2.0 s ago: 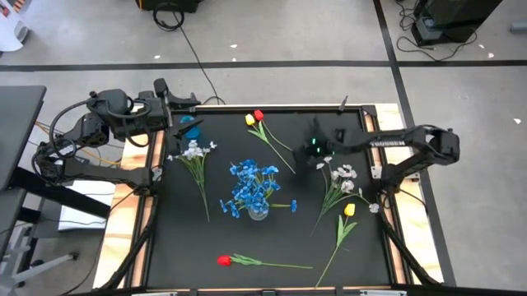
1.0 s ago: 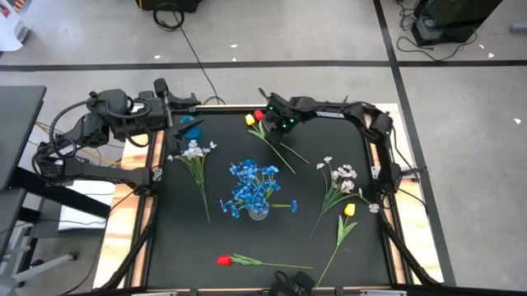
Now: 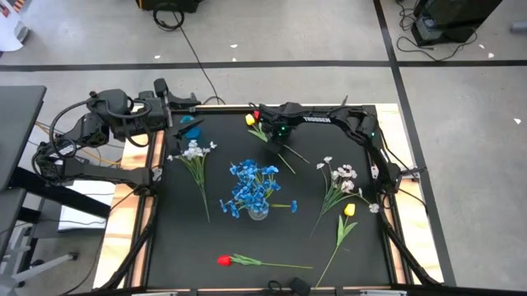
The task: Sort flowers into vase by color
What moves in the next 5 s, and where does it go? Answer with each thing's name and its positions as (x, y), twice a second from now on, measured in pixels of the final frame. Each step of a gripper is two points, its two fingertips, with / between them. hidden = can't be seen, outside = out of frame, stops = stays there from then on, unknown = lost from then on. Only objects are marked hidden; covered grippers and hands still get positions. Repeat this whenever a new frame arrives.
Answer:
red tulip with bare stem: (277, 138) (276, 131) (273, 105) (284, 110) (295, 115) (300, 152) (306, 189) (291, 213) (282, 226) (275, 231) (269, 224)
robot's right gripper: (277, 144)/(278, 143) (277, 138)/(278, 138) (273, 113)/(273, 113) (275, 116)/(276, 116) (288, 138)/(288, 138) (301, 172)/(301, 172) (304, 206)/(304, 206) (287, 224)/(287, 224) (279, 216)/(279, 216) (272, 241)/(272, 241) (263, 221)/(263, 220)

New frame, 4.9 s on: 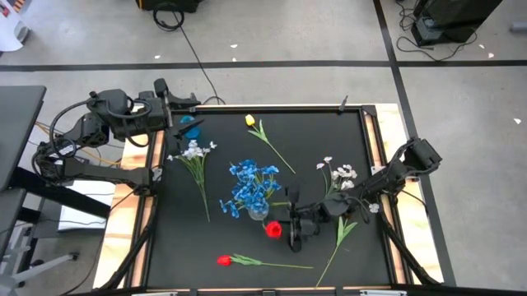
red tulip with bare stem: (269, 225) (267, 220) (263, 211) (260, 206) (256, 210) (258, 220) stops
robot's right gripper: (263, 224)/(263, 223) (261, 220)/(261, 220) (258, 212)/(258, 212) (258, 212)/(258, 211) (258, 212)/(258, 208) (263, 214)/(263, 207) (274, 211)/(273, 204) (290, 238)/(287, 231) (279, 259)/(278, 252) (267, 276)/(267, 269) (259, 273)/(259, 262)

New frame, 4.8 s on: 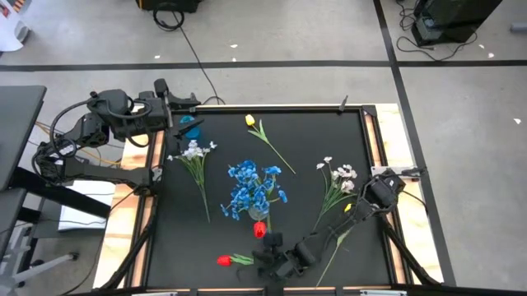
red tulip with bare stem: (259, 222) (259, 222) (259, 222) (259, 222) (259, 222) (259, 222) (259, 222) (259, 222) (269, 215) stops
red tulip with leaves: (259, 262) (259, 262) (259, 262) (259, 262) (259, 262) (259, 262) (252, 264) (242, 268) (237, 254) (257, 212) (276, 176)
robot's right gripper: (259, 273)/(259, 266) (273, 277)/(272, 263) (293, 264)/(294, 249) (312, 284)/(314, 272) (264, 274)/(265, 264) (251, 268)/(251, 258) (253, 268)/(253, 260) (247, 266)/(247, 265) (233, 258)/(233, 257) (259, 209)/(259, 208) (289, 156)/(290, 154)

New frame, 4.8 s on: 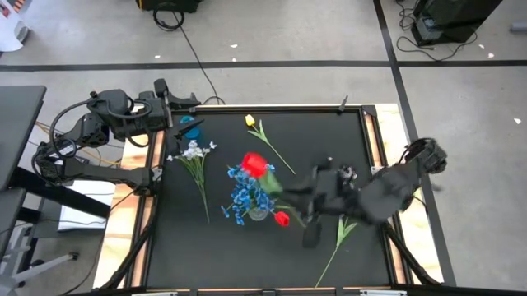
red tulip with leaves: (272, 186) (282, 162) (292, 138) (287, 137) (271, 151) (264, 161) (263, 168) (262, 176) (272, 179) (288, 173) (288, 172)
robot's right gripper: (273, 191)/(274, 189) (286, 131)/(287, 130) (295, 122)/(296, 121) (278, 141)/(278, 140) (266, 159)/(266, 158) (264, 166)/(264, 165) (262, 182)/(261, 181) (262, 185)/(261, 183) (271, 189)/(264, 183) (279, 184)/(266, 176) (273, 190)/(259, 183)

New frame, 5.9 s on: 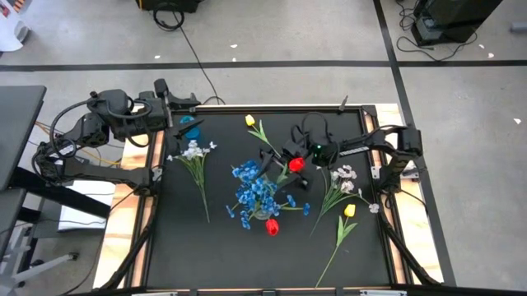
red tulip with leaves: (282, 177) (280, 182) (278, 184) (278, 183) (278, 182) (278, 184) (279, 185) (283, 185) (290, 186) (290, 180) (292, 185)
robot's right gripper: (276, 191)/(257, 177) (280, 207)/(259, 198) (275, 199)/(255, 187) (281, 197)/(261, 191) (280, 201)/(261, 196) (278, 199)/(258, 185) (270, 196)/(253, 178) (285, 198)/(264, 185) (304, 212)/(278, 204) (291, 198)/(267, 186) (304, 206)/(281, 201)

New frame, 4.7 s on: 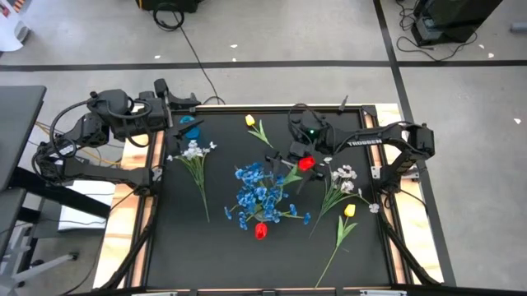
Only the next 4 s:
red tulip with bare stem: (261, 223) (260, 223) (259, 223) (259, 223) (271, 225) (279, 227) stops
red tulip with leaves: (290, 178) (290, 184) (286, 179) (282, 173) (279, 171) (279, 177) (283, 187) (285, 182) (295, 175)
blue flower bunch: (261, 196) (260, 196) (261, 196) (261, 196) (264, 203) (266, 208) stops
robot's right gripper: (297, 195)/(274, 187) (297, 211)/(274, 203) (292, 194)/(272, 189) (286, 189)/(268, 185) (269, 182)/(262, 185) (274, 192)/(259, 185) (288, 207)/(270, 202) (283, 198)/(266, 190) (296, 186)/(278, 176)

